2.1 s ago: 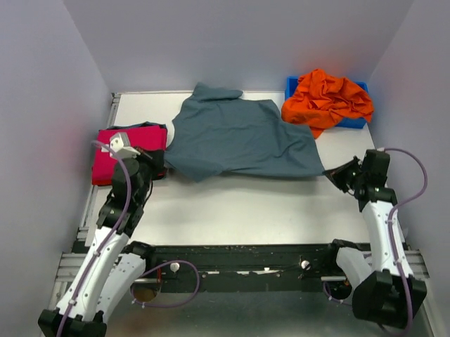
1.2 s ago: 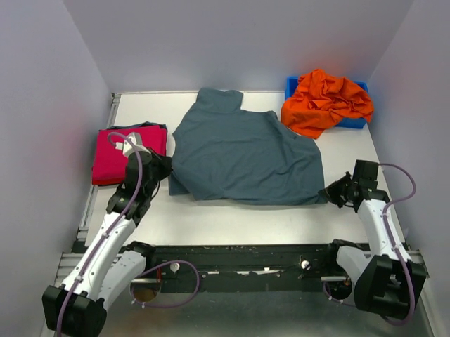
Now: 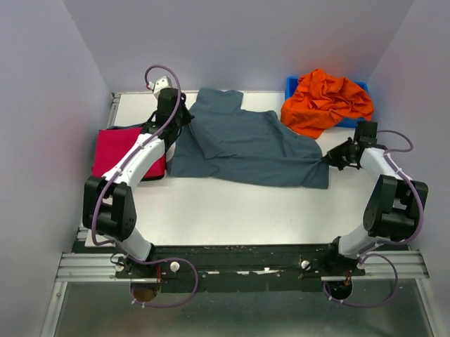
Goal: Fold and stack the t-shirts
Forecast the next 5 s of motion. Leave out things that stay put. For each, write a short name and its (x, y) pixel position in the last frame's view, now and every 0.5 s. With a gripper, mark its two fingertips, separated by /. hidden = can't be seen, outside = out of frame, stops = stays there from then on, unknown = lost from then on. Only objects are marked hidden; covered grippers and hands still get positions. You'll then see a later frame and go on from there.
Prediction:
grey-blue t-shirt: (243, 144) (243, 141) (242, 141) (242, 140) (242, 140) (245, 142) (250, 144) (251, 144) (252, 145) (251, 139) (250, 138)
robot's left gripper: (187, 112)/(187, 112) (190, 103)/(190, 103) (191, 99)/(191, 99) (182, 112)/(199, 103) (178, 147)/(193, 136) (173, 158)/(187, 146) (176, 173)/(187, 161) (175, 180)/(185, 169) (180, 166)/(180, 166) (177, 157)/(177, 157) (153, 110)/(153, 110)
robot's right gripper: (323, 159)/(323, 159) (322, 146)/(322, 146) (318, 141)/(321, 147) (317, 174)/(321, 183) (318, 176)/(321, 185) (327, 179)/(327, 179) (335, 181)/(335, 181) (334, 182)/(334, 182) (336, 183)/(336, 183) (336, 178)/(336, 178) (358, 132)/(358, 132)

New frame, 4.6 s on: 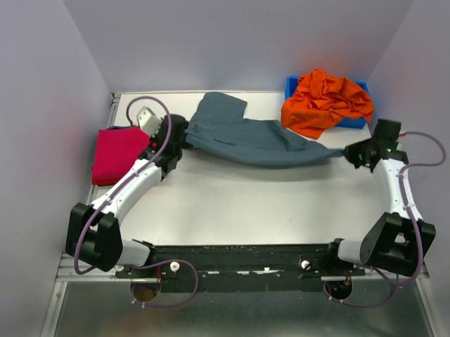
grey-blue t-shirt: (250, 136) (250, 139) (247, 145) (246, 107) (251, 107) (249, 151) (243, 170) (243, 175) stops
robot's left gripper: (175, 131)/(175, 131) (145, 103)/(145, 103) (150, 63)/(150, 63) (147, 17)/(147, 17) (170, 112)/(170, 112) (163, 166)/(163, 166) (159, 202)/(159, 202) (149, 194)/(164, 178) (172, 154)/(187, 145) (183, 141)/(194, 136) (185, 148)/(194, 144)
robot's right gripper: (344, 153)/(344, 153) (365, 128)/(365, 128) (363, 103)/(363, 103) (372, 51)/(372, 51) (335, 125)/(335, 125) (326, 177)/(326, 177) (330, 204)/(331, 206) (329, 182)/(335, 191) (315, 160)/(319, 164) (314, 154)/(317, 157) (314, 154)/(317, 157)

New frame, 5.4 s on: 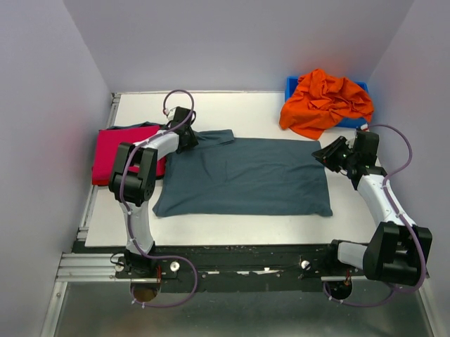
grey-blue t-shirt: (243, 175) (243, 175) (243, 175) (242, 174) (242, 173) (242, 173) (242, 173) (241, 172) (241, 172) (241, 176) (241, 184)
robot's left gripper: (186, 147)/(193, 144) (190, 141)/(190, 141) (188, 127)/(188, 127) (190, 116)/(190, 116) (191, 114)/(191, 114) (191, 114)/(191, 114) (191, 115)/(191, 115) (188, 110)/(188, 110) (184, 106)/(184, 106) (176, 125)/(176, 125) (169, 141)/(169, 141)
robot's right gripper: (314, 154)/(317, 157) (315, 153)/(318, 156) (321, 145)/(322, 147) (320, 141)/(323, 144) (317, 139)/(320, 142) (317, 144)/(317, 144) (320, 142)/(320, 142) (322, 136)/(322, 136) (324, 139)/(324, 139) (325, 148)/(325, 148) (330, 165)/(330, 165)

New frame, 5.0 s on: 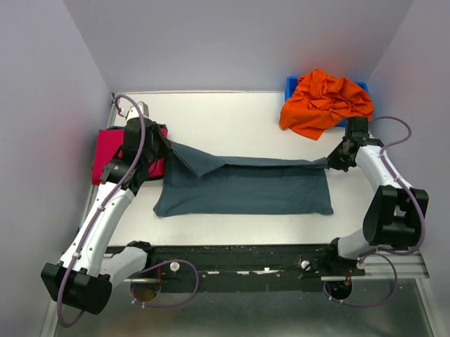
robot's left gripper: (169, 141)/(169, 141) (168, 161)/(168, 161) (170, 182)/(170, 182) (172, 175)/(172, 175) (171, 166)/(171, 166) (173, 165)/(173, 165) (173, 160)/(173, 160) stops
robot's right gripper: (330, 166)/(330, 166) (330, 174)/(330, 174) (327, 176)/(332, 180) (296, 171)/(301, 174) (233, 186)/(238, 187) (206, 192)/(211, 193) (204, 195)/(209, 195) (202, 195)/(207, 196) (206, 199)/(206, 199) (201, 198)/(204, 199) (196, 194)/(202, 195)

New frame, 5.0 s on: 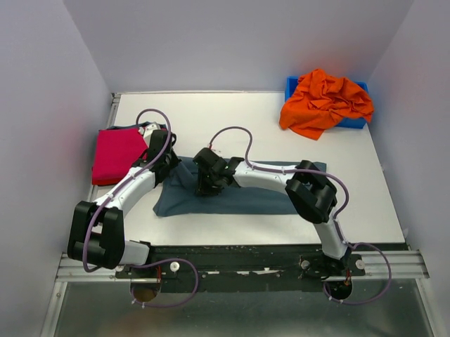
robot's left gripper: (174, 159)/(174, 159) (174, 158)/(174, 158) (174, 158)/(174, 158) (175, 160)/(175, 160) (175, 161)/(175, 161) (178, 178)/(178, 178) (172, 194)/(172, 194) (175, 214)/(175, 214) (175, 213)/(175, 213) (172, 211)/(182, 202) (182, 192)/(182, 192)
robot's right gripper: (196, 194)/(202, 195) (197, 195)/(202, 195) (198, 196)/(205, 195) (205, 195)/(211, 194) (208, 194)/(208, 194) (209, 199)/(209, 199) (220, 199)/(220, 199) (223, 198)/(223, 198) (226, 204)/(226, 204) (229, 199)/(233, 198) (263, 195)/(263, 195)

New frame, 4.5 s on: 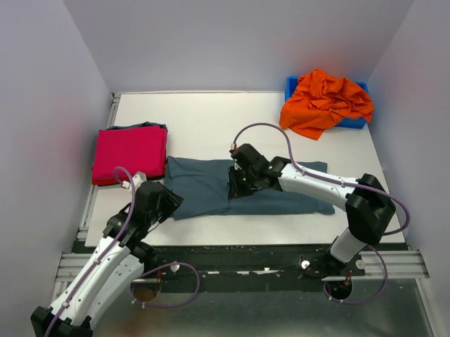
grey-blue t-shirt: (243, 187) (243, 187) (243, 186) (245, 186) (249, 185) (253, 176) (247, 175) (244, 174) stops
robot's left gripper: (173, 208)/(182, 199) (182, 191)/(182, 191) (185, 185)/(185, 185) (195, 167)/(195, 167) (221, 133)/(221, 133) (237, 121)/(237, 121) (240, 119)/(240, 119) (241, 117)/(241, 117) (232, 108)/(245, 103) (202, 162)/(220, 159) (201, 223)/(216, 219)
robot's right gripper: (230, 197)/(233, 197) (268, 196)/(268, 196) (285, 208)/(285, 208) (279, 207)/(279, 207) (238, 207)/(238, 207) (274, 206)/(274, 206) (263, 217)/(263, 217) (257, 216)/(264, 217) (273, 239)/(279, 240) stops

